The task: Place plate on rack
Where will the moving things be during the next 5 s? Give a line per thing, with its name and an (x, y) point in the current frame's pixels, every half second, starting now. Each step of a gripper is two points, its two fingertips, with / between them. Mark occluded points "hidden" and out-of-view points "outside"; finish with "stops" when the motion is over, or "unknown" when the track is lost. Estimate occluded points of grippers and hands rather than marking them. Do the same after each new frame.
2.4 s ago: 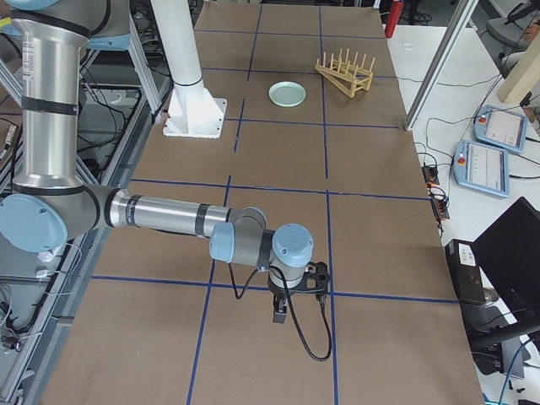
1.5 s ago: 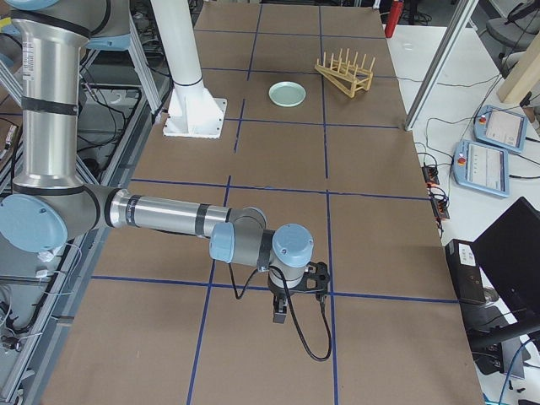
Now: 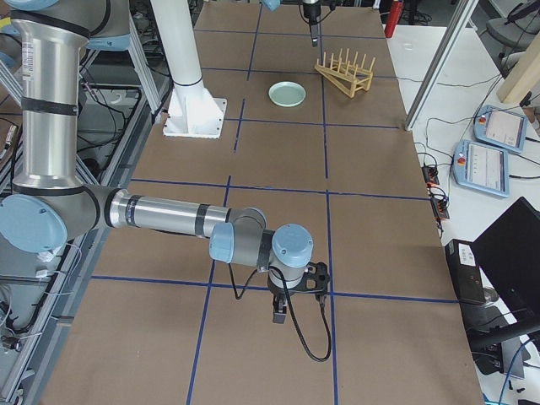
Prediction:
pale green plate: (287, 94) (287, 94) (287, 94) (287, 94) (287, 94) (288, 91) (295, 74) (302, 58) (315, 42) (332, 32) (342, 29)
right gripper: (315, 46)/(315, 41) (305, 68)/(305, 63) (295, 90)/(295, 84) (288, 105)/(288, 100) (287, 107)/(287, 102) (287, 105)/(287, 101) (297, 83)/(296, 80) (306, 61)/(305, 58) (319, 41)/(318, 38) (335, 27)/(334, 24) (345, 19)/(345, 16)

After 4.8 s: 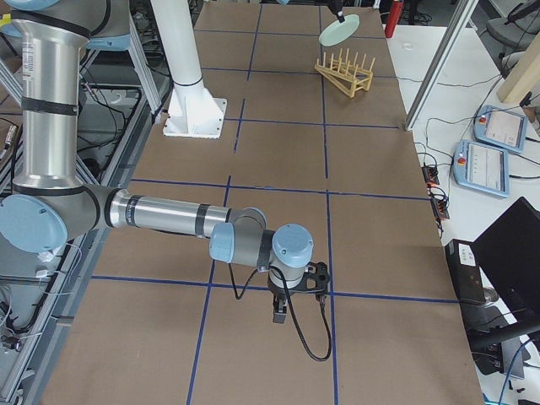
pale green plate: (339, 30) (349, 27) (358, 25) (366, 26) (368, 33) (367, 39) (365, 44) (364, 48) (362, 52) (362, 56) (362, 61)
right gripper: (343, 22)/(342, 19) (351, 13)/(352, 10) (360, 7)/(361, 5) (367, 7)/(369, 5) (369, 14)/(372, 13) (367, 22)/(370, 20) (366, 28)/(368, 26) (365, 32)/(367, 30) (364, 37)/(366, 35) (362, 39)/(366, 34) (360, 41)/(366, 29)

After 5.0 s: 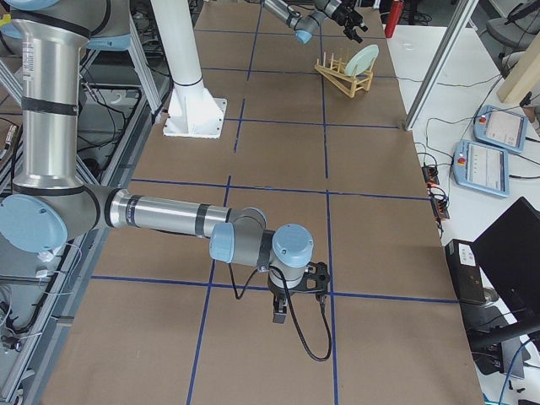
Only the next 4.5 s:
right gripper: (360, 41)/(366, 30) (356, 28)/(361, 22) outside outside outside outside outside outside outside outside

